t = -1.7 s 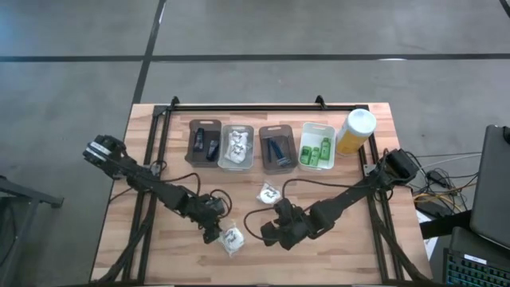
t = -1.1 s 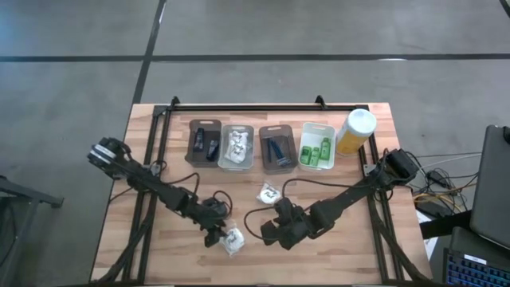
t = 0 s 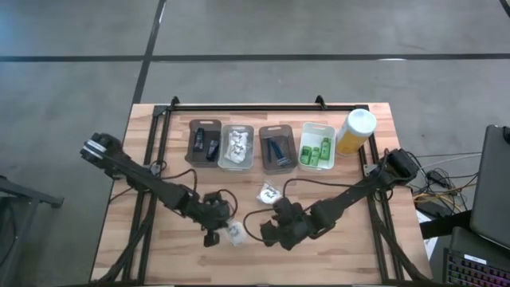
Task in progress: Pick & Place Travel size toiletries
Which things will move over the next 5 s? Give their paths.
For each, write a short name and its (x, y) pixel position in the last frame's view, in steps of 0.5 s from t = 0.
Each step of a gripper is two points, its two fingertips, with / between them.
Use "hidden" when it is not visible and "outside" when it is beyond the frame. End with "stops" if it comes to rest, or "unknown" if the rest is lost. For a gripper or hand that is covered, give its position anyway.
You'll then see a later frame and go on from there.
white wrapped soap: (236, 233) (236, 202) (237, 171) (237, 153) stops
robot's left gripper: (229, 228)/(229, 228) (225, 180)/(225, 180) (224, 138)/(224, 138) (230, 151)/(230, 151) (236, 146)/(235, 147) (234, 131)/(232, 139) (248, 173)/(246, 182) (268, 193)/(269, 201) (268, 196)/(269, 205) (261, 211)/(262, 219) (266, 183)/(269, 192)
robot's right gripper: (261, 225)/(272, 218) (272, 202)/(282, 195) (277, 203)/(288, 198) (279, 197)/(291, 194) (278, 191)/(290, 190) (278, 193)/(291, 191) (283, 199)/(299, 197) (291, 200)/(304, 197) (297, 202)/(309, 199) stops

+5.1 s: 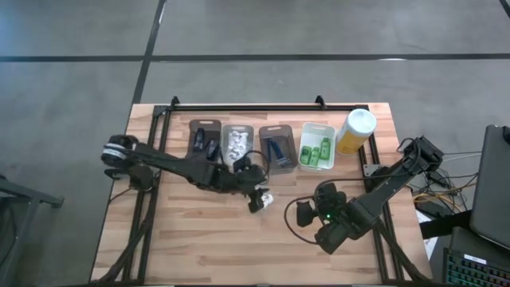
white wrapped soap: (263, 199) (263, 199) (258, 218) (256, 227) (255, 229) (253, 230) (253, 232) (253, 235) (250, 214) (243, 179) (239, 173)
robot's left gripper: (266, 180)/(269, 188) (263, 191)/(266, 199) (258, 207)/(261, 214) (259, 213)/(261, 221) (263, 201)/(261, 209) (261, 209)/(257, 217) (256, 213)/(252, 220) (251, 222)/(250, 223) (250, 211)/(250, 211) (229, 148)/(229, 148) (230, 143)/(230, 143)

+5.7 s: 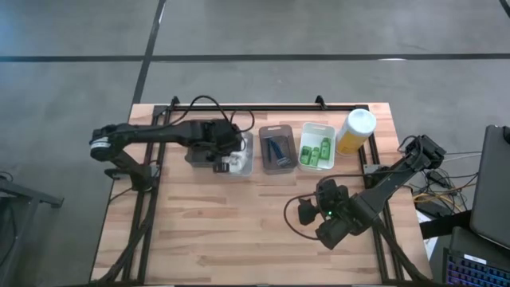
robot's left gripper: (231, 148)/(231, 148) (233, 153)/(233, 153) (230, 155)/(231, 160) (230, 147)/(233, 160) (219, 158)/(221, 169) (219, 171)/(216, 182) (203, 179)/(197, 189) (193, 169)/(186, 180) (194, 153)/(190, 163) (193, 143)/(192, 153) (194, 144)/(192, 153)
robot's right gripper: (299, 200)/(313, 193) (298, 200)/(315, 193) (297, 195)/(313, 189) (298, 202)/(314, 192) (289, 223)/(298, 206) (277, 241)/(279, 226) (282, 219)/(283, 209) (293, 201)/(288, 191) (321, 194)/(309, 181) (335, 191)/(324, 174) (331, 186)/(325, 169)

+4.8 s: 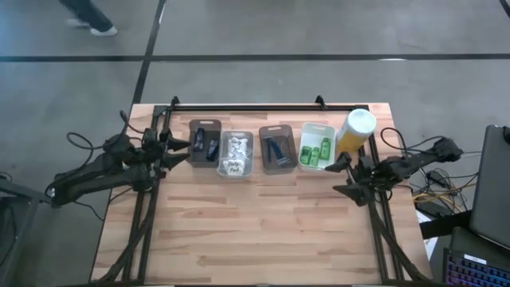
robot's left gripper: (194, 144)/(192, 153) (194, 144)/(193, 154) (198, 163)/(195, 173) (200, 167)/(197, 177) stops
robot's right gripper: (332, 187)/(324, 170) (325, 183)/(323, 167) (323, 183)/(322, 169) (323, 182)/(321, 171) (323, 182)/(321, 171) (323, 184)/(321, 170) (324, 171)/(324, 156) (327, 185)/(322, 165) stops

